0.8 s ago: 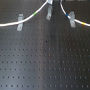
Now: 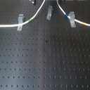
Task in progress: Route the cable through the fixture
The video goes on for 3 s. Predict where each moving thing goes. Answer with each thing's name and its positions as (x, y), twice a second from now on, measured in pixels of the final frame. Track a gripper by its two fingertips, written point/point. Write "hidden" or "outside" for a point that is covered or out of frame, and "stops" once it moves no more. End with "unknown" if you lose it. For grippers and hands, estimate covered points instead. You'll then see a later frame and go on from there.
robot gripper: outside outside (46, 1)/(48, 3) (47, 3)/(48, 5) (47, 3)/(48, 5) (46, 3)/(47, 5) (46, 3)/(47, 5)

